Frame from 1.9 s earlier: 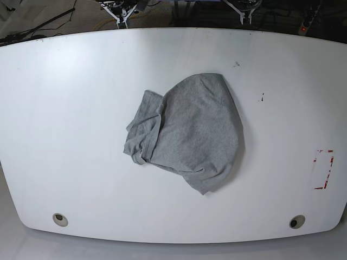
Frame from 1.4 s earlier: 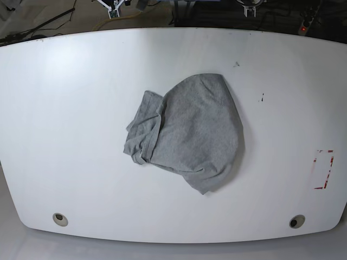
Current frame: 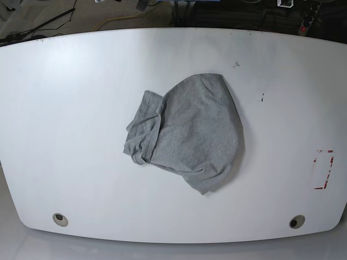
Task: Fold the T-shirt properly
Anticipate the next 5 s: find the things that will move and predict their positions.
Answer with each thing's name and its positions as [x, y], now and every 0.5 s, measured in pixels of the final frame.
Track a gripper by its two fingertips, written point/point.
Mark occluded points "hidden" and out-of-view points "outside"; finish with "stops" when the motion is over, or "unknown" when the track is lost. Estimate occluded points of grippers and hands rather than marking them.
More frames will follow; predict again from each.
grey T-shirt: [190, 133] [190, 133] [190, 133] [190, 133] [190, 133] [190, 134] [187, 141] [169, 155] [151, 170] [147, 174] [147, 176]
robot's left gripper: [288, 16]/[267, 13] [294, 41]/[264, 38] [294, 63]/[265, 61] [296, 63]/[267, 61] [296, 62]/[267, 59] [296, 61]/[267, 59] [293, 63]/[264, 61] [275, 76]/[246, 73] [223, 99]/[194, 87] [179, 119]/[154, 104] [159, 120]/[138, 103]
robot's right gripper: outside/[117, 1] [122, 40]/[112, 43] [139, 73]/[120, 79] [163, 96]/[146, 106] [175, 103]/[158, 111] [162, 114]/[159, 115] [153, 144]/[152, 144] [126, 208]/[125, 208] [102, 249]/[101, 250] [99, 246]/[98, 247] [94, 245]/[92, 246]

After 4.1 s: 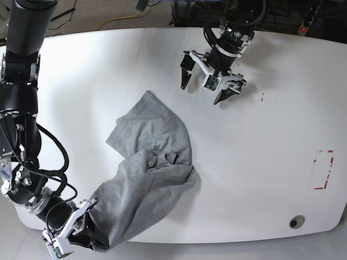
grey T-shirt: [147, 173] [147, 175] [147, 176] [147, 178] [160, 175] [172, 163] [185, 150] [183, 119] [185, 100] [185, 103] [183, 133]
robot's left gripper: [214, 103]/[186, 90] [173, 121]/[148, 105] [156, 118]/[142, 107] [191, 127]/[190, 127] [256, 155]/[255, 155] [318, 197]/[316, 197] [303, 150]/[302, 150] [308, 112]/[308, 112] [311, 103]/[310, 102] [306, 103]/[305, 102] [308, 155]/[307, 155]
robot's right gripper: [102, 249]/[100, 250] [97, 246]/[96, 246] [93, 246]/[92, 246] [91, 248]/[90, 248] outside outside [75, 210]/[74, 210] [71, 140]/[70, 140] [77, 106]/[76, 106] [81, 104]/[80, 104] [66, 157]/[65, 157]

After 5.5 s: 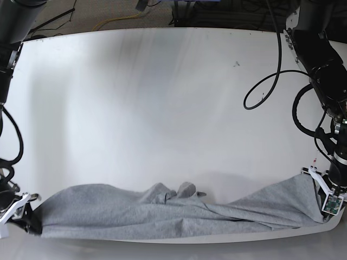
grey T-shirt: [182, 212] [165, 175] [175, 120] [175, 106] [175, 103] [175, 104] [177, 105] [179, 105] [179, 105] [179, 105] [179, 113]
robot's left gripper: [327, 218]/[326, 218] [316, 183]/[315, 183] [298, 126]/[298, 125] [302, 103]/[301, 103] stops
robot's right gripper: [39, 229]/[38, 229] [43, 204]/[42, 204] [61, 120]/[60, 120] [77, 99]/[65, 99] [97, 122]/[78, 127] [122, 121]/[104, 131] [142, 118]/[125, 129] [144, 121]/[128, 132] [142, 129]/[125, 136] [156, 123]/[140, 132] [147, 127]/[146, 127]

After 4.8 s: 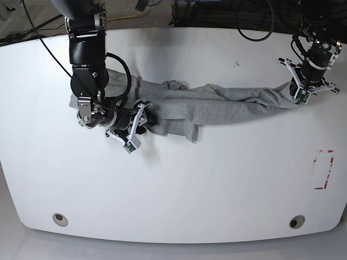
grey T-shirt: [179, 105] [179, 125] [176, 154] [172, 188] [173, 181] [176, 146] [177, 123] stops
robot's left gripper: [299, 102]/[298, 101] [299, 117]/[298, 116] [300, 179]/[299, 179] [307, 200]/[307, 200] [301, 154]/[300, 153] [307, 118]/[307, 118] [309, 103]/[309, 103] [309, 101]/[308, 101] [306, 104]/[296, 97] [315, 108]/[304, 102] [336, 103]/[326, 103]
robot's right gripper: [155, 124]/[143, 131] [139, 140]/[138, 141] [99, 214]/[98, 215] outside [68, 187]/[67, 187] [77, 119]/[76, 119] [87, 94]/[86, 94] [92, 95]/[72, 103] [97, 98]/[77, 105] [96, 106]/[76, 113] [96, 112]/[76, 120]

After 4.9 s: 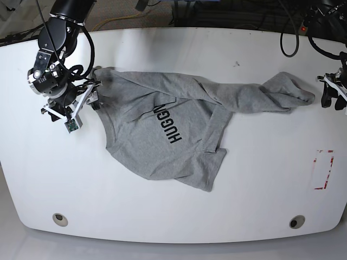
grey T-shirt: [177, 121] [177, 121] [177, 121] [177, 121] [177, 121] [177, 121] [178, 121] [180, 121] [182, 121] [185, 120] [191, 142]
robot's left gripper: [337, 111]/[326, 109] [332, 87]/[314, 90] [318, 92]/[302, 98] [323, 99]/[307, 103] [324, 103]/[308, 107] [313, 108]/[298, 112] [302, 112]/[301, 112] [311, 117]/[310, 117] [312, 113]/[311, 113] [312, 108]/[311, 108] [323, 133]/[322, 133]
robot's right gripper: [96, 110]/[76, 117] [96, 114]/[75, 122] [96, 114]/[75, 122] [99, 111]/[79, 119] [99, 112]/[79, 119] [99, 112]/[79, 119] [100, 127]/[80, 133] [107, 162]/[89, 163] [132, 160]/[116, 160] [148, 156]/[138, 157] [125, 174]/[125, 174]

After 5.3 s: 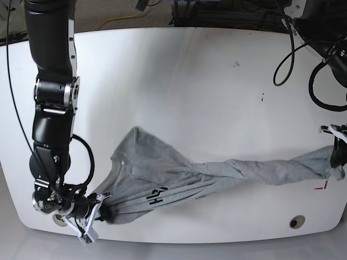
grey T-shirt: [196, 175] [186, 212] [189, 164] [188, 131] [184, 106] [185, 105] [185, 104] [181, 108] [171, 120] [151, 149] [130, 181]
robot's left gripper: [337, 169]/[335, 168] outside/[346, 202] [328, 160]/[327, 160] [315, 117]/[314, 116] [315, 107]/[313, 107] [313, 102]/[311, 101] [310, 101]/[309, 101] [304, 100]/[303, 99] [310, 112]/[300, 107] [323, 134]/[303, 124] [322, 129]/[301, 119]
robot's right gripper: [105, 217]/[105, 217] outside [80, 203]/[79, 203] [91, 130]/[91, 130] [97, 114]/[97, 114] [101, 111]/[100, 111] [103, 111]/[98, 113] [102, 117]/[101, 117] [90, 157]/[89, 158] [81, 229]/[80, 229] outside

